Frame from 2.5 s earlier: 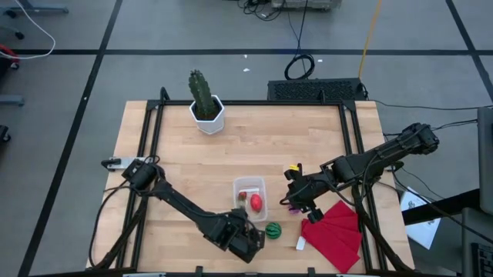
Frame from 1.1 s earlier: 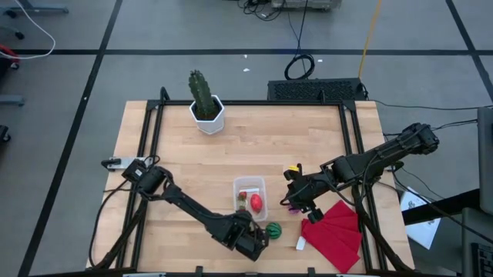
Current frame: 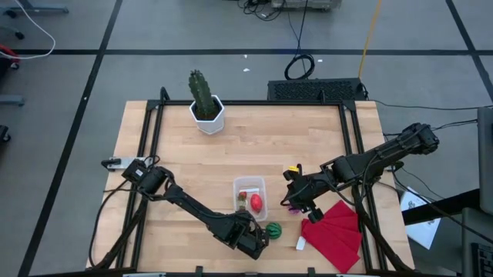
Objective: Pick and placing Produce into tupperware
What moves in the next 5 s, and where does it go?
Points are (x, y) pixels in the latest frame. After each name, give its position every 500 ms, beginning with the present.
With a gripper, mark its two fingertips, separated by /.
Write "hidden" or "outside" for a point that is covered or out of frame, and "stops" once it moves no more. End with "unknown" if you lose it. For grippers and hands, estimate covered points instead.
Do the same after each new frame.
robot's left gripper: (246, 238)/(258, 239) (250, 238)/(256, 239) (248, 243)/(254, 243) (250, 239)/(256, 239) (251, 238)/(257, 239) (254, 242)/(259, 242) (257, 255)/(263, 256) (248, 237)/(255, 239) (245, 204)/(252, 206) (246, 206)/(253, 207) (247, 214)/(253, 216)
robot's right gripper: (289, 209)/(284, 201) (289, 209)/(284, 201) (289, 209)/(284, 201) (289, 209)/(284, 201) (289, 209)/(284, 201) (289, 209)/(284, 201) (289, 209)/(284, 201) (289, 209)/(284, 201) (289, 209)/(284, 201) (291, 206)/(286, 198) (288, 192)/(284, 184)

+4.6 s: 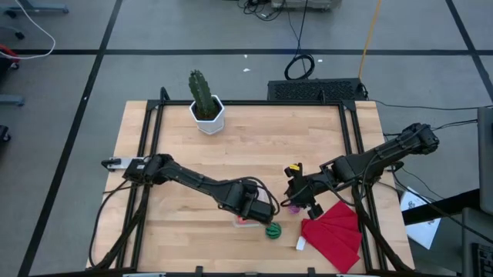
small pink strawberry: hidden hidden (303, 199) (303, 199) (303, 199) (303, 199) (303, 199) hidden hidden hidden (315, 205)
robot's left gripper: (247, 208)/(254, 210) (246, 214)/(253, 216) (249, 214)/(255, 215) (249, 214)/(255, 215) (246, 213)/(257, 215) (245, 194)/(257, 196) (225, 200)/(237, 202) stops
robot's right gripper: (289, 202)/(285, 194) (289, 187)/(285, 179) (294, 164)/(292, 155) (296, 158)/(295, 149) (296, 158)/(295, 149) (306, 188)/(302, 181) (308, 205)/(304, 198) (307, 207)/(304, 200) (304, 203)/(301, 195) (303, 202)/(300, 195) (309, 197)/(306, 190)

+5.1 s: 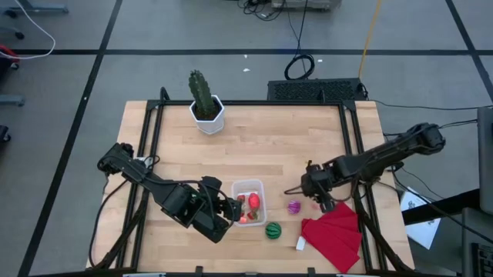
small pink strawberry: (315, 205) hidden hidden hidden hidden hidden hidden hidden (253, 205) hidden hidden
robot's left gripper: (223, 201)/(235, 204) (223, 201)/(235, 204) (223, 201)/(235, 204) (223, 201)/(235, 204) (223, 201)/(235, 204) (223, 201)/(235, 204) (222, 200)/(234, 203) (202, 200)/(215, 202) (183, 194)/(195, 195) (179, 194)/(191, 195) (179, 194)/(191, 195)
robot's right gripper: (312, 200)/(310, 192) (319, 208)/(315, 198) (318, 211)/(313, 201) (318, 211)/(313, 201) (317, 211)/(313, 202) (316, 208)/(313, 202) (316, 206)/(314, 202) (295, 205)/(292, 200) (264, 205)/(261, 200) (255, 211)/(252, 206) (253, 208)/(249, 201)

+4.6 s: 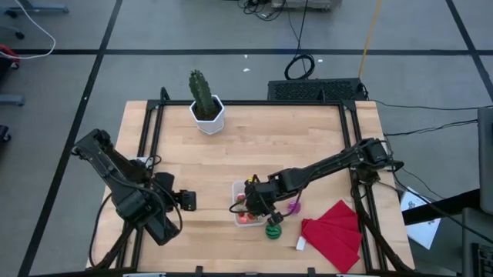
robot's right gripper: (255, 211)/(252, 206) (253, 208)/(249, 201) (267, 198)/(263, 189) (293, 198)/(290, 189) (300, 203)/(297, 194) (296, 206)/(293, 196) (293, 212)/(289, 194) (287, 208)/(290, 192) (288, 210)/(291, 194) (290, 209)/(294, 194) (292, 209)/(296, 194)

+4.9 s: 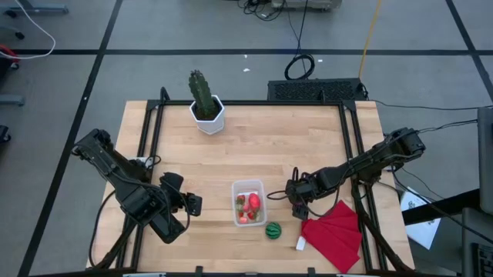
purple onion: hidden hidden hidden hidden (277, 196) (264, 194) (254, 196) (252, 199) (251, 198) (249, 195) (247, 193)
robot's left gripper: (186, 195)/(198, 198) (186, 195)/(198, 198) (186, 195)/(198, 198) (186, 195)/(198, 198) (186, 195)/(198, 198) (188, 192)/(199, 195) (180, 187)/(192, 189) (181, 180)/(193, 183) (183, 175)/(195, 178) stops
robot's right gripper: (293, 209)/(296, 194) (292, 209)/(296, 194) (292, 208)/(295, 195) (292, 207)/(295, 196) (285, 207)/(286, 196) (260, 201)/(257, 189) (249, 204)/(247, 192) (250, 207)/(246, 195) (248, 208)/(244, 196) (252, 205)/(248, 192) (250, 204)/(246, 190)

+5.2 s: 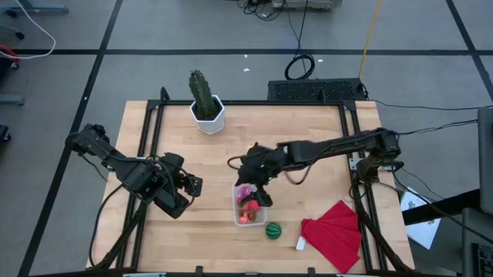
robot's left gripper: (185, 175)/(196, 178) (223, 198)/(231, 207) (265, 237)/(270, 249) (276, 249)/(282, 262) (246, 228)/(256, 236) (225, 210)/(237, 217) (215, 207)/(227, 213) (215, 207)/(227, 213) (215, 208)/(226, 215) (208, 214)/(218, 225) (204, 216)/(213, 229)
robot's right gripper: (242, 201)/(237, 186) (283, 149)/(283, 132) (303, 138)/(306, 121) (300, 142)/(301, 125) (299, 166)/(299, 151) (290, 200)/(284, 186) (290, 217)/(286, 202) (287, 223)/(284, 208) (274, 196)/(274, 178) (255, 184)/(259, 167) (264, 181)/(267, 162)

